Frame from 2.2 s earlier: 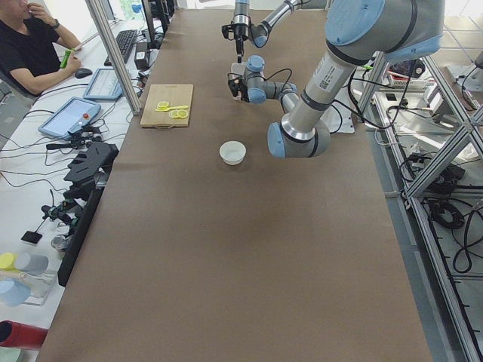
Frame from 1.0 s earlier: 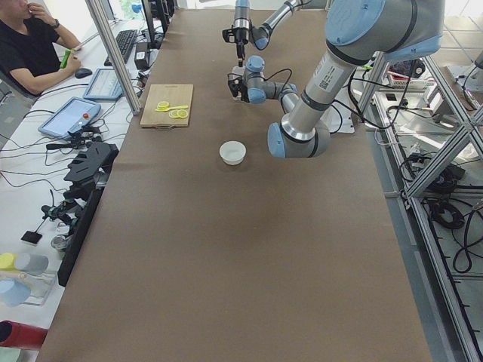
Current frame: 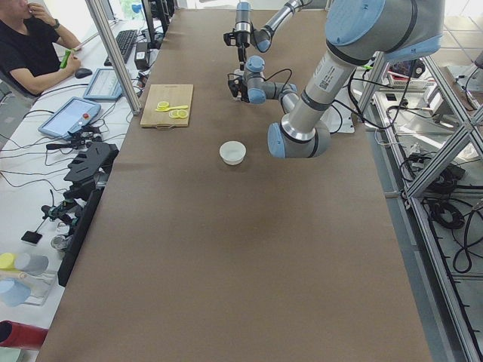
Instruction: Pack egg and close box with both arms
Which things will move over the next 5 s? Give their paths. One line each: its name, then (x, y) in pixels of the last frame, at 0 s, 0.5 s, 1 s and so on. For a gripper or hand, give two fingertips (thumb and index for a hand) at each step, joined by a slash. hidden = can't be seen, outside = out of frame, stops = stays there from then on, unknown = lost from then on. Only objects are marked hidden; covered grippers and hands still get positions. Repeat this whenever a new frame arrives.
robot's left gripper: (242, 100)/(242, 100) (242, 100)/(242, 100) (242, 99)/(242, 99) (243, 100)/(243, 100) (243, 100)/(243, 100) (243, 100)/(243, 100) (242, 100)/(242, 100) (243, 105)/(243, 105) (242, 104)/(242, 104) (238, 104)/(235, 94) (216, 113)/(211, 97)
robot's right gripper: (243, 72)/(243, 72) (242, 74)/(243, 75) (242, 76)/(242, 76) (242, 77)/(243, 77) (243, 79)/(244, 79) (244, 80)/(244, 80) (244, 80)/(245, 81) (244, 80)/(245, 81) (244, 80)/(245, 82) (240, 71)/(243, 76) (230, 54)/(234, 58)

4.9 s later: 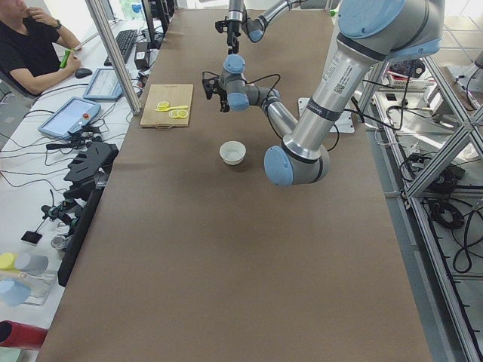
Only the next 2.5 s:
human hand on the right: (32, 16)/(28, 9) (33, 19)/(27, 19) (38, 27)/(34, 31) (46, 39)/(46, 45) (53, 51)/(58, 58) (54, 52)/(59, 60)
robot's left gripper: (218, 112)/(214, 96) (193, 135)/(194, 120) (189, 190)/(194, 172) (186, 231)/(196, 209) (185, 244)/(197, 221) (191, 249)/(201, 225)
robot's right gripper: (231, 55)/(235, 60) (227, 46)/(228, 44) (232, 29)/(229, 23) (242, 12)/(240, 6) (245, 7)/(244, 2) (245, 7)/(245, 2)

